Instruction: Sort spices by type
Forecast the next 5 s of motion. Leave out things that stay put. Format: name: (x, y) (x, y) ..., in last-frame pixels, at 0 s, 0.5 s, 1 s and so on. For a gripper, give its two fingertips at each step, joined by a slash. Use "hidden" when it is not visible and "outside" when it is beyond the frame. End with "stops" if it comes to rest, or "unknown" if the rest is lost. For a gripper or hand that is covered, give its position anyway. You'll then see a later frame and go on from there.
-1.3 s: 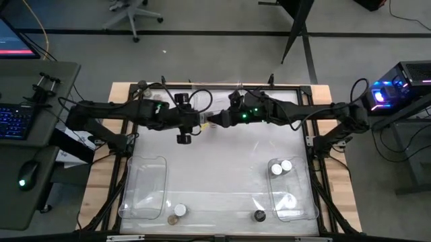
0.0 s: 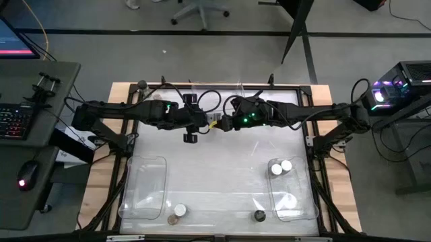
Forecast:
white-capped spice bottle: (213, 119) (219, 119) (225, 119) (231, 118) (225, 120) (218, 121) (212, 123) (210, 105) (205, 98) (200, 103) (202, 108)
robot's left gripper: (203, 112)/(203, 120) (206, 116)/(206, 124) (206, 116)/(206, 127) (185, 112)/(187, 123) (193, 116)/(192, 126) (201, 117)/(199, 133) (211, 118)/(209, 135) (206, 95)/(202, 112) (205, 92)/(202, 109) (206, 93)/(203, 107) (204, 90)/(204, 98)
robot's right gripper: (213, 124)/(220, 123) (211, 121)/(217, 120) (212, 122)/(216, 120) (232, 120)/(237, 117) (222, 127)/(225, 121) (218, 130)/(220, 123) (217, 128)/(218, 121) (213, 107)/(214, 98) (208, 107)/(209, 99) (205, 113)/(204, 105) (214, 107)/(218, 91)

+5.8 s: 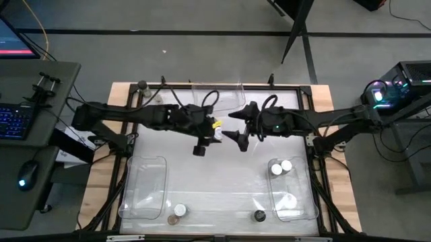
white-capped spice bottle: (218, 134) (221, 134) (222, 134) (222, 133) (222, 133) (222, 133) (235, 133) (278, 155) (296, 161) stops
robot's left gripper: (223, 130)/(222, 139) (225, 129)/(223, 138) (225, 129)/(223, 138) (225, 128)/(223, 137) (225, 128)/(223, 136) (225, 126)/(223, 139) (205, 115)/(204, 130) (197, 115)/(200, 127) stops
robot's right gripper: (222, 132)/(228, 116) (218, 141)/(222, 123) (217, 143)/(220, 124) (218, 140)/(221, 123) (218, 138)/(220, 125) (218, 137)/(220, 126) (229, 136)/(231, 126) (275, 159)/(278, 150) (294, 163)/(300, 157) (290, 161)/(296, 155) (289, 162)/(297, 154)

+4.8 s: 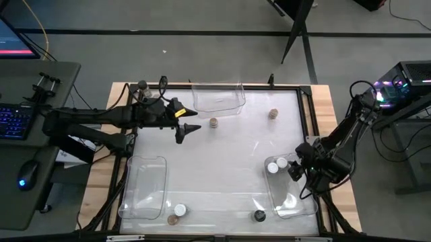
robot's left gripper: (198, 114)/(201, 126) (198, 113)/(201, 126) (198, 113)/(201, 126) (198, 113)/(201, 126) (198, 113)/(201, 126) (198, 113)/(201, 126) (198, 113)/(201, 126) (198, 113)/(201, 126) (197, 114)/(200, 127) (196, 117)/(199, 129) (197, 131)/(198, 142)
robot's right gripper: (289, 161)/(297, 155) (291, 161)/(298, 153) (297, 182)/(297, 181) (295, 174)/(295, 174) (290, 170)/(290, 170) (279, 183)/(279, 183) (269, 174)/(269, 174) (266, 167)/(266, 167) (267, 169)/(267, 169) (262, 148)/(262, 148) (266, 149)/(266, 149)

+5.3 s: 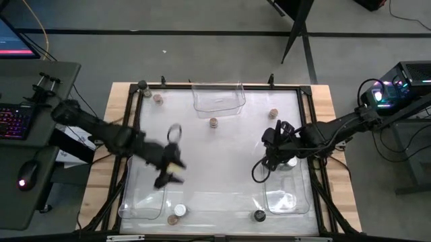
white-capped spice bottle: (181, 210) (181, 210) (182, 211) (182, 211) (200, 185) (220, 164) (220, 165) hidden hidden hidden hidden
robot's left gripper: (186, 169)/(183, 183) (178, 200)/(173, 215) (177, 212)/(176, 212) (183, 211)/(183, 211) (209, 179)/(209, 179) (224, 152)/(224, 152) (189, 126)/(189, 126) (181, 130)/(181, 130) (184, 133)/(184, 133) (184, 131)/(184, 131) (185, 118)/(185, 118)
robot's right gripper: (265, 145)/(265, 145) (264, 141)/(264, 141) (264, 142)/(264, 142) (265, 144)/(265, 144) (265, 144)/(265, 144) (256, 145)/(256, 145) (224, 156)/(224, 148) (224, 171)/(217, 159) (224, 172)/(217, 161) (229, 168)/(225, 160) (262, 154)/(264, 145)

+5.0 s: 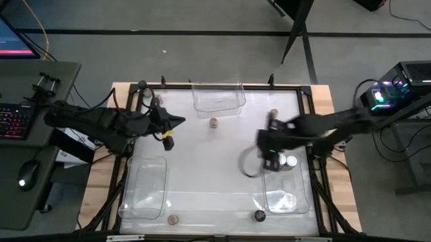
robot's right gripper: (262, 154)/(264, 145) (276, 182)/(277, 172) (270, 177)/(271, 168) (271, 181)/(272, 171) (271, 178)/(272, 169) (268, 181)/(269, 172) (267, 177)/(267, 168) (266, 178)/(267, 165) (265, 174)/(266, 162) (267, 187)/(267, 187) (267, 181)/(267, 181)

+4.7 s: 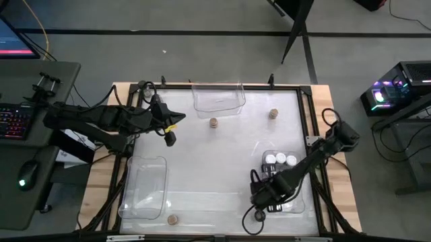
small cork-topped spice jar: (273, 114) (273, 114) hidden hidden hidden (273, 114) (273, 114) (272, 107) (271, 101) hidden hidden
robot's left gripper: (186, 115)/(186, 115) (186, 116)/(186, 116) (185, 115)/(185, 115) (183, 120)/(183, 122) (188, 102)/(191, 107) (196, 89)/(201, 94) (187, 88)/(193, 94) (187, 87)/(193, 93) (186, 91)/(192, 97) (185, 100)/(190, 106) (186, 103)/(191, 109)
robot's right gripper: (267, 188)/(267, 188) (264, 177)/(264, 177) (265, 179)/(265, 179) (265, 129)/(266, 128) (267, 110)/(279, 110) (269, 111)/(280, 111) (268, 114)/(279, 115) (272, 112)/(280, 112) (251, 80)/(258, 79) (233, 94)/(238, 90) (235, 104)/(240, 100)

